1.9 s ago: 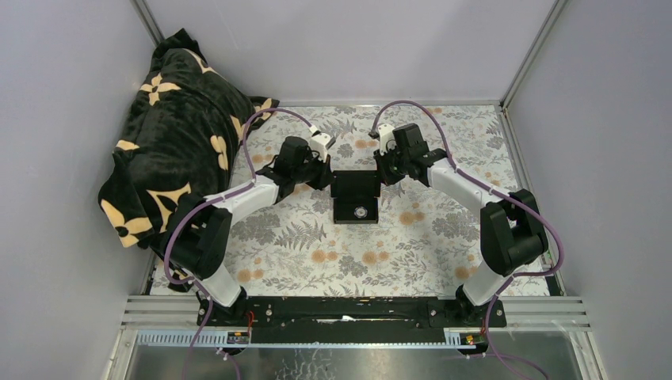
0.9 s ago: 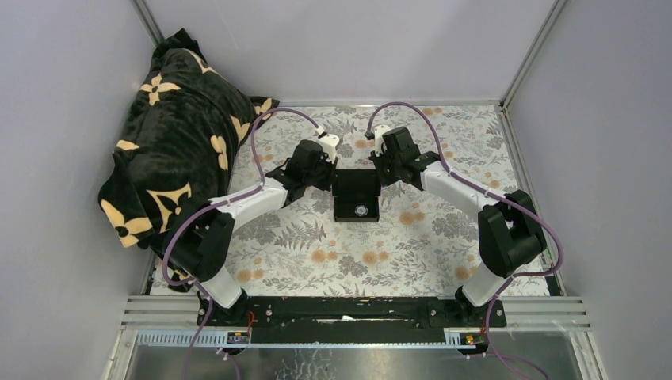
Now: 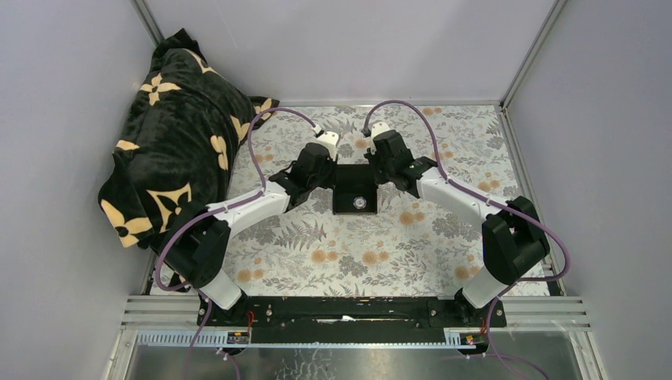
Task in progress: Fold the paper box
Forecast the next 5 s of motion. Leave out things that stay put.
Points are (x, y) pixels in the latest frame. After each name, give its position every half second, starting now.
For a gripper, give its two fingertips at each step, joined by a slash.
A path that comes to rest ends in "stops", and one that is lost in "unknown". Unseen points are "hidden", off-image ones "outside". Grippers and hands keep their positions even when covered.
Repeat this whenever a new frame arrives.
robot's left gripper: (333, 172)/(333, 172) (336, 172)/(336, 172) (339, 170)/(339, 170) (340, 170)/(340, 170) (341, 172)/(341, 172) (341, 175)/(341, 175) (341, 177)/(341, 177) (342, 180)/(342, 180) (342, 183)/(342, 183) stops
robot's right gripper: (375, 172)/(375, 172) (378, 168)/(378, 168) (380, 169)/(380, 169) (380, 169)/(380, 169) (381, 171)/(381, 171) (381, 175)/(381, 175) (381, 177)/(381, 177) (382, 180)/(382, 180) (381, 183)/(381, 183) (380, 184)/(380, 184) (378, 188)/(378, 188)

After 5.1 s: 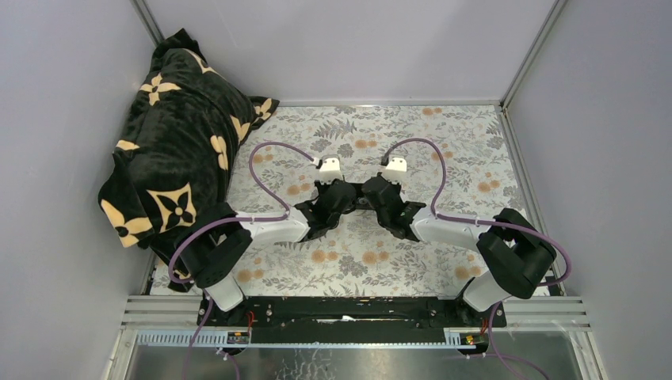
robot's left gripper: (340, 188)/(340, 188) (339, 195)/(339, 195) (339, 204)/(339, 204) (339, 209)/(339, 209) (342, 211)/(342, 211) (343, 212)/(343, 212) (344, 212)/(344, 212) (345, 211)/(345, 211) (346, 213)/(346, 213) (347, 219)/(352, 219) (347, 206)/(353, 206)
robot's right gripper: (378, 188)/(378, 188) (376, 196)/(376, 196) (376, 205)/(376, 205) (376, 211)/(376, 211) (363, 216)/(374, 216) (356, 218)/(371, 217) (362, 217)/(374, 215) (369, 207)/(379, 206) (364, 204)/(373, 204) stops

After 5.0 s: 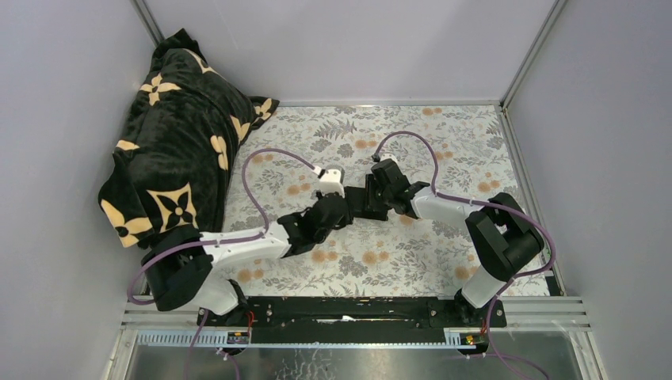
black paper box: (365, 203) (365, 203) (365, 203) (365, 203) (365, 203) (365, 203) (365, 203) (365, 203) (365, 207) (363, 221) (359, 231)
robot's left gripper: (346, 202)/(352, 203) (350, 183)/(353, 183) (359, 178)/(362, 178) (357, 183)/(359, 184) (352, 178)/(356, 179) (339, 198)/(344, 198) (332, 235)/(333, 235) (335, 253)/(340, 254) (344, 245)/(349, 246) (324, 237)/(330, 236) (325, 236)/(330, 234)
robot's right gripper: (365, 203)/(373, 202) (365, 203)/(373, 202) (372, 203)/(380, 203) (375, 198)/(384, 197) (387, 202)/(401, 201) (383, 189)/(398, 187) (375, 166)/(384, 164) (372, 163)/(381, 162) (375, 174)/(383, 173) (368, 200)/(374, 198) (380, 224)/(386, 222)

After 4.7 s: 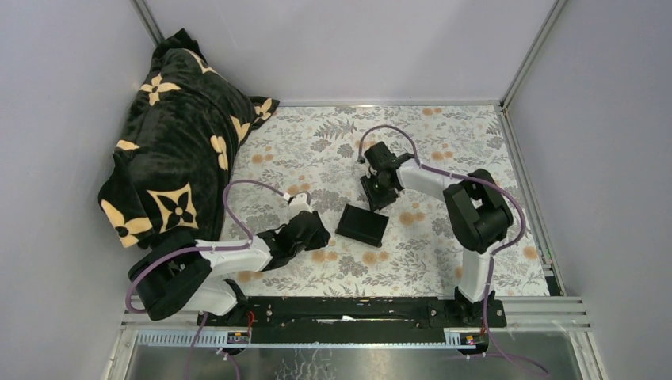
robot's left gripper: (323, 236)/(329, 234) (323, 236)/(329, 235) (318, 238)/(324, 236) (318, 238)/(324, 236) (319, 237)/(324, 236) (319, 237)/(324, 236) (321, 239)/(326, 237) (312, 225)/(319, 224) (316, 215)/(324, 213) (327, 216)/(334, 215) (331, 217)/(338, 217)
robot's right gripper: (372, 210)/(379, 207) (377, 233)/(383, 231) (376, 234)/(383, 230) (369, 234)/(377, 228) (366, 237)/(374, 230) (363, 230)/(372, 223) (356, 223)/(367, 214) (374, 209)/(396, 203) (367, 237)/(390, 239) (362, 242)/(381, 246) (365, 240)/(382, 246)

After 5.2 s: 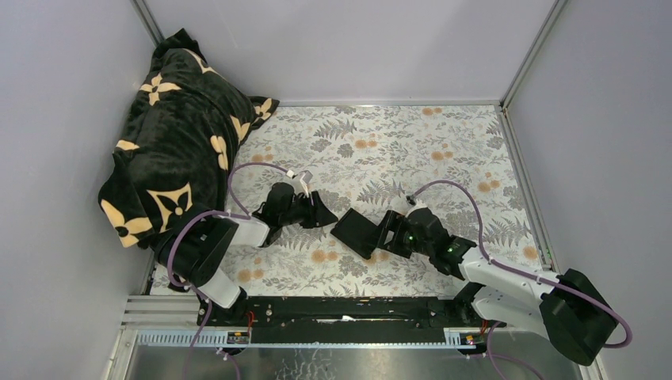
robot's left gripper: (331, 217)/(338, 216) (326, 217)/(333, 217) (323, 221)/(330, 220) (321, 219)/(328, 218) (320, 219)/(328, 219) (319, 220)/(326, 219) (317, 230)/(328, 227) (315, 230)/(330, 226) (322, 236)/(337, 233) stops
robot's right gripper: (365, 239)/(382, 245) (366, 236)/(384, 243) (363, 213)/(381, 220) (361, 214)/(379, 219) (353, 209)/(370, 214) (358, 210)/(375, 214) (358, 220)/(375, 224) stops

